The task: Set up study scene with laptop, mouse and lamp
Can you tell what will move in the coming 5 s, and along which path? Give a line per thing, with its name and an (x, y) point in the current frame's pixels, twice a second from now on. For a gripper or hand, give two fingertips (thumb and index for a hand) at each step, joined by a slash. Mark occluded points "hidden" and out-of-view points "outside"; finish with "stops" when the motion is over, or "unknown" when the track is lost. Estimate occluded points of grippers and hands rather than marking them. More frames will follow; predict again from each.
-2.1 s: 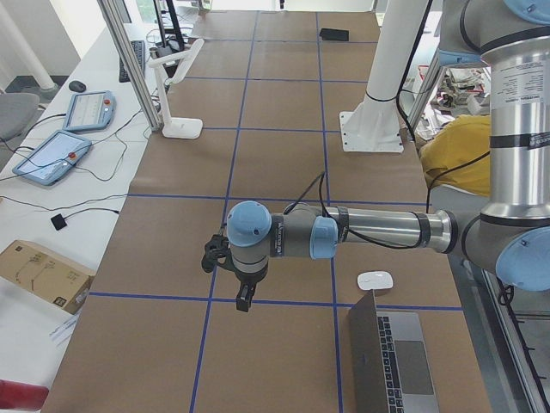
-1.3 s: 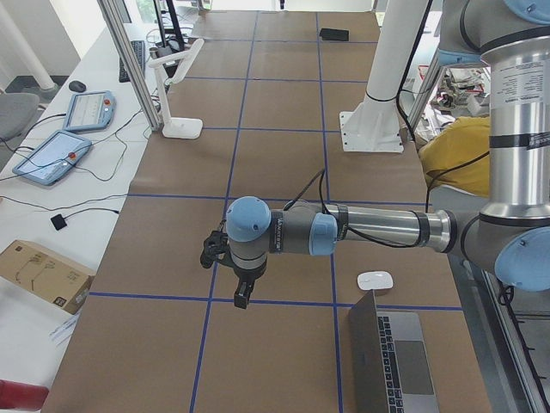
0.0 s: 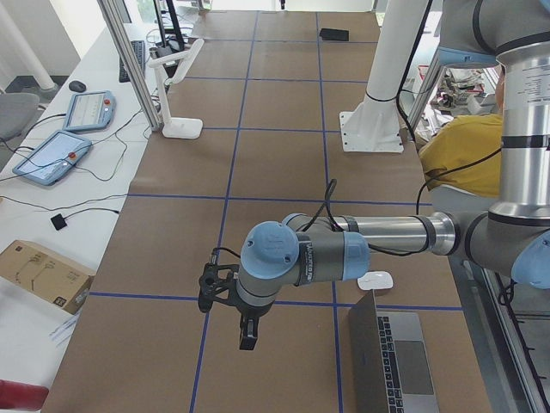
robot's left gripper: (245, 338)/(248, 299) (280, 366)/(270, 322) (341, 353)/(311, 320) (398, 340)/(361, 323) (416, 343)/(380, 336) (415, 360)/(380, 355) (414, 372)/(380, 368) (405, 375)/(378, 373) (398, 378)/(376, 376) (399, 378)/(377, 375) (394, 377)/(381, 376)

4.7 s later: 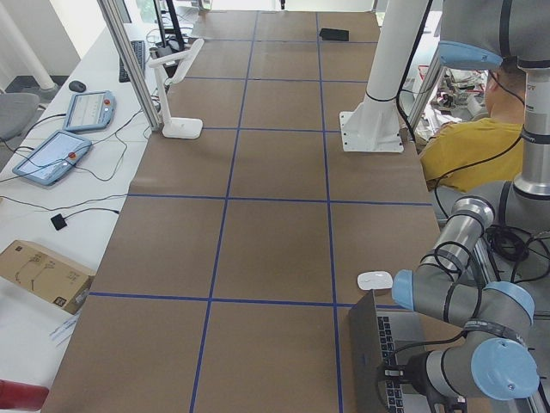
grey laptop: (390, 365) (383, 364) (374, 364) (349, 358) (303, 345) (268, 304) (241, 257) (245, 219) (249, 180) (251, 154) (249, 153)
robot's left gripper: (398, 378)/(378, 376) (389, 377)/(383, 377) (374, 375)/(372, 375) (353, 369)/(352, 369) (298, 345)/(297, 344) (243, 292)/(242, 291) (215, 215)/(214, 215) (206, 163)/(205, 162) (221, 129)/(220, 129) (234, 118)/(233, 118) (230, 119)/(229, 119)

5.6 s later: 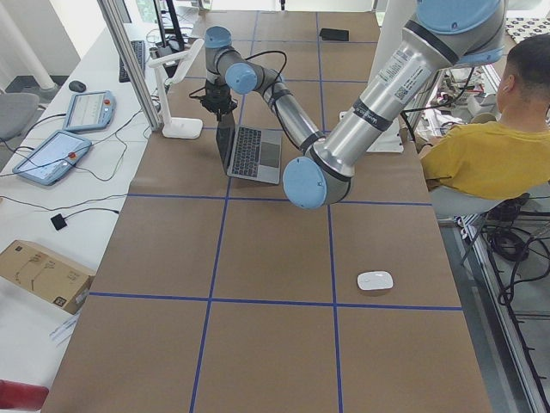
robot's left gripper: (220, 121)/(219, 120) (218, 123)/(217, 123) (215, 125)/(214, 125) (219, 126)/(210, 125) (228, 120)/(205, 115) (244, 130)/(225, 116) (259, 147)/(249, 128) (259, 181)/(259, 158) (262, 204)/(265, 181) (256, 230)/(263, 205) (256, 236)/(262, 211)
robot's right gripper: (283, 11)/(281, 4) (283, 11)/(281, 4) (283, 11)/(281, 4) (283, 11)/(281, 4) (283, 11)/(281, 4) (283, 11)/(281, 4) (281, 10)/(279, 3) (279, 9)/(276, 3) (280, 9)/(277, 3) (280, 4)/outside outside

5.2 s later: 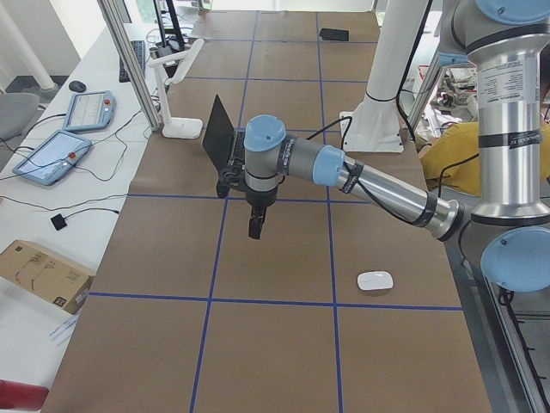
robot's right gripper: outside (298, 1)/outside outside (299, 1)/outside (306, 9)/(320, 5) (317, 16)/(331, 13) (321, 20)/(334, 16) (314, 21)/(326, 18) (307, 28)/(319, 24) (316, 29)/(328, 23) (320, 30)/(332, 23)

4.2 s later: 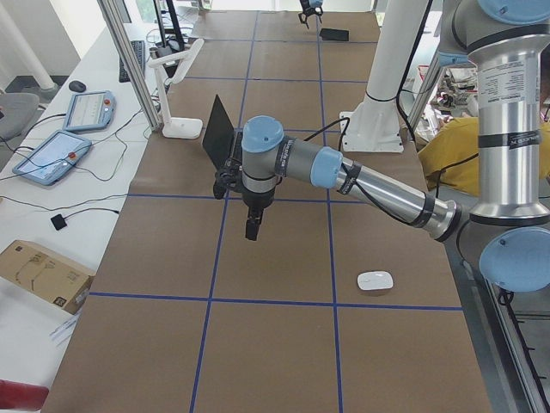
black mouse pad: (334, 34) (334, 34) (334, 34) (334, 34) (334, 34) (334, 35) (334, 35) (334, 35) (324, 37) (312, 38) (288, 41)
robot's right gripper: (309, 30)/(321, 25) (319, 29)/(330, 23) (320, 30)/(332, 23) (322, 30)/(333, 23) (323, 30)/(333, 24) (323, 30)/(333, 24) (323, 31)/(332, 26) (324, 31)/(325, 30) (319, 30)/(319, 30) (306, 28)/(306, 28) (283, 27)/(283, 27)

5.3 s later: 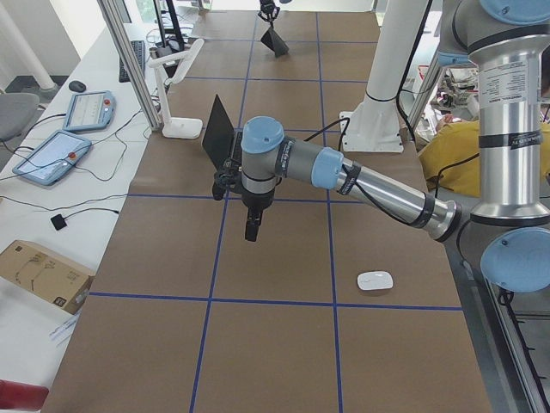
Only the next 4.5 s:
black mouse pad: (274, 42) (266, 54) (257, 66) (254, 81) (256, 98) (256, 106) (255, 111) (256, 114) stops
person's hand: (450, 120)/(446, 114) outside outside outside outside outside (440, 128)/(435, 123) outside outside outside
robot's right gripper: (273, 30)/(273, 30) (260, 41)/(260, 41) (254, 53)/(254, 53) (256, 71)/(256, 71) (251, 86)/(251, 86) (240, 96)/(240, 96) (241, 103)/(241, 103) (243, 110)/(243, 110) (240, 111)/(246, 111) (234, 107)/(251, 108)

